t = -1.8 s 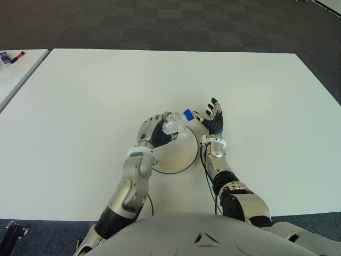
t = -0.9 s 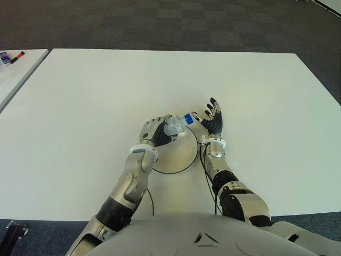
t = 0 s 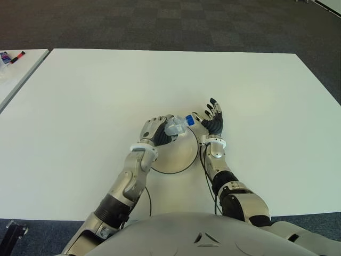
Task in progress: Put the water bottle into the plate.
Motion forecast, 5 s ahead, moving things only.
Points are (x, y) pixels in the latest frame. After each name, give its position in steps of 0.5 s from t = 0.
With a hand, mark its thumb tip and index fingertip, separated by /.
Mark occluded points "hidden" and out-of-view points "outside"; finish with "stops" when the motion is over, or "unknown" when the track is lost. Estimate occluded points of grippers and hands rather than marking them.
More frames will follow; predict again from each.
clear water bottle with blue cap: (170, 130) (170, 130) (170, 131) (168, 132) (166, 134) (166, 134) (166, 134) (166, 133) (167, 131) (170, 139) (172, 147)
left robot hand: (177, 136)/(173, 116) (176, 137)/(172, 117) (176, 137)/(172, 117) (173, 138)/(171, 118) (169, 141)/(168, 121) (169, 141)/(167, 116) (169, 140)/(166, 112) (170, 139)/(166, 109) (173, 137)/(167, 106) (179, 136)/(171, 105) (181, 137)/(173, 106)

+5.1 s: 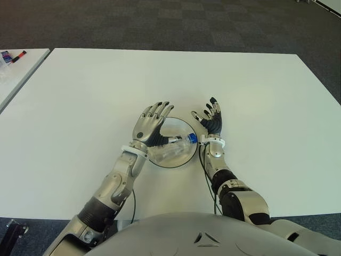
left robot hand: (182, 138)/(173, 106) (180, 139)/(173, 107) (179, 137)/(172, 103) (174, 130)/(164, 95) (166, 120)/(151, 83) (143, 114)/(124, 81) (140, 110)/(118, 84) (138, 105)/(120, 90) (142, 101)/(126, 92) (148, 106)/(130, 92) (151, 111)/(133, 96)

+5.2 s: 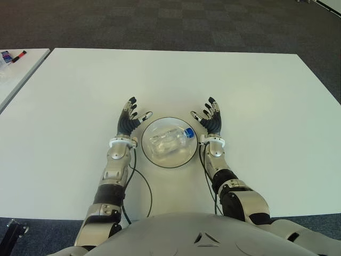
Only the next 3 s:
left robot hand: (152, 113)/(134, 98) (151, 115)/(133, 100) (150, 112)/(132, 99) (146, 109)/(131, 99) (143, 108)/(130, 100) stops
right robot hand: (191, 112)/(210, 98) (191, 112)/(210, 98) (192, 111)/(211, 98) (195, 110)/(214, 98) (198, 109)/(216, 98) stops

